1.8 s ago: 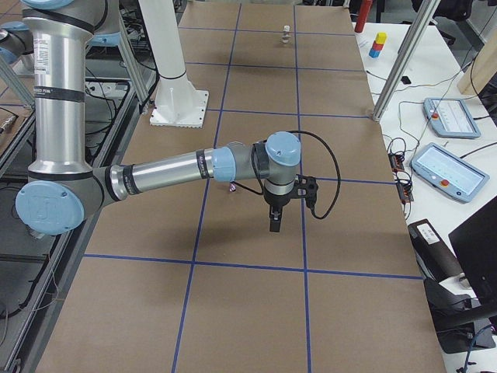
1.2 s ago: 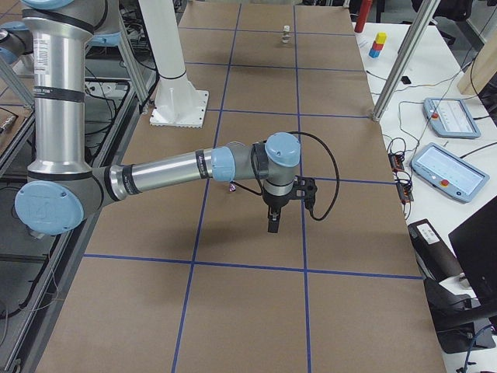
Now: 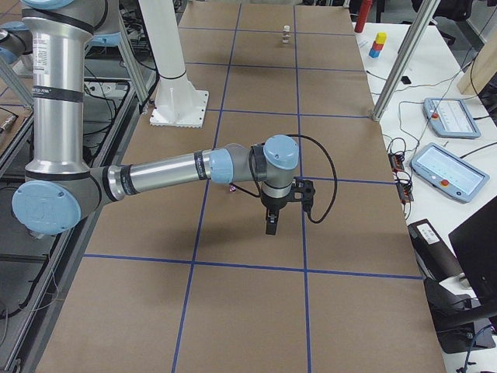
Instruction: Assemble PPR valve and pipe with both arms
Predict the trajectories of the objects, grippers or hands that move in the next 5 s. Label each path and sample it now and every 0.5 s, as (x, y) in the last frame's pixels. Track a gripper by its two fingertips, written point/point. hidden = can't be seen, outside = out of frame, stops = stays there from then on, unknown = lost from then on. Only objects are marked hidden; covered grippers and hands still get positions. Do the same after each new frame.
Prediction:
white PPR valve: (286, 34) (286, 34) (286, 34) (286, 34) (286, 34) (286, 34) (286, 34) (286, 34) (286, 34) (288, 39) (290, 45)
robot's left gripper: outside outside outside outside outside/(280, 5) (288, 14)/(285, 20) (285, 22)/(282, 28) (286, 24)/(283, 31) (286, 27)/(284, 32) (286, 29)/(285, 31) (292, 24)/(290, 27)

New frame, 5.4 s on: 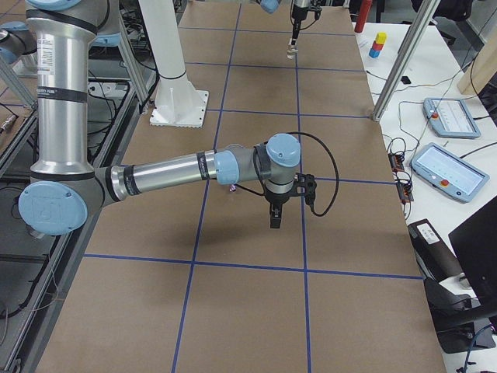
white PPR valve: (292, 50) (291, 67) (290, 83) (288, 96) (286, 100) (283, 103) stops
robot's left gripper: (292, 42)/(291, 45) (287, 72)/(287, 76) (288, 86)/(288, 90) (287, 90)/(288, 95) (284, 94)/(284, 98) (282, 97)/(281, 101) stops

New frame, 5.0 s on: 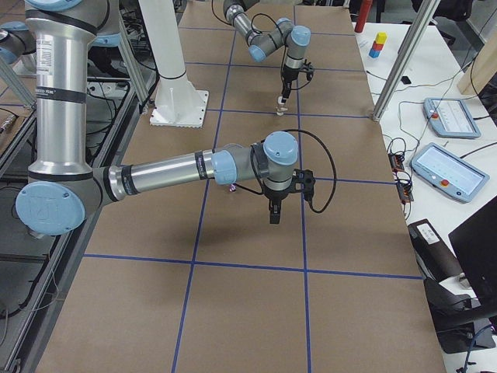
small metal pipe fitting: (232, 186) (232, 186) (232, 186) (232, 186) (232, 186) (232, 186) (232, 186) (232, 186) (243, 165) (259, 134) (276, 104)
robot's left gripper: (281, 96)/(281, 104) (285, 81)/(284, 89) (284, 61)/(283, 68) (285, 56)/(283, 63) (285, 56)/(283, 64) (285, 56)/(283, 64) (285, 57)/(283, 64) (285, 57)/(283, 64) (284, 57)/(283, 64) (285, 55)/(283, 63) (287, 49)/(284, 57)
robot's right gripper: (274, 196)/(274, 220) (277, 183)/(274, 207) (263, 167)/(259, 188) (246, 161)/(243, 179) (234, 168)/(233, 185) (233, 173)/(232, 189) (235, 174)/(233, 190) (234, 180)/(233, 188) (234, 177)/(233, 183) (254, 147)/(253, 152) (277, 99)/(276, 104)

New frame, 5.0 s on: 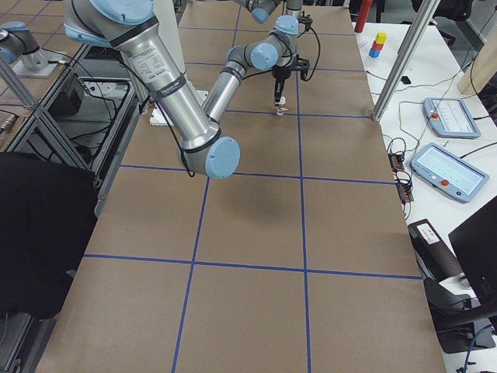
small metal pipe fitting: (276, 102) (289, 85) (288, 87) (287, 91) (286, 93) (285, 95) stops
robot's left gripper: (287, 49)/(284, 56) (289, 41)/(286, 47) stops
robot's right gripper: (278, 97)/(277, 102) (290, 80)/(289, 84) (290, 83)/(290, 87) (288, 86)/(287, 90) (286, 89)/(286, 93) (286, 90)/(285, 94) (284, 91)/(284, 94) (284, 92)/(284, 96) stops

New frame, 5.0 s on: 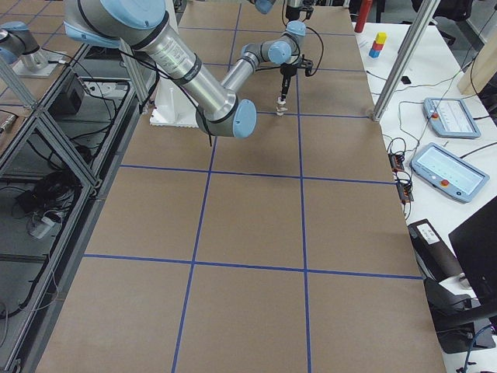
robot's left gripper: (289, 38)/(285, 44) (289, 38)/(285, 44) (288, 35)/(284, 41) (283, 16)/(278, 22) (280, 0)/(275, 7) outside/(273, 3) stops
robot's right gripper: (284, 93)/(283, 99) (287, 86)/(285, 97) (284, 94)/(282, 108) (286, 129)/(286, 146) (279, 185)/(282, 207) (271, 209)/(274, 234) (268, 211)/(270, 236) (265, 211)/(267, 236) (268, 210)/(267, 235) stops

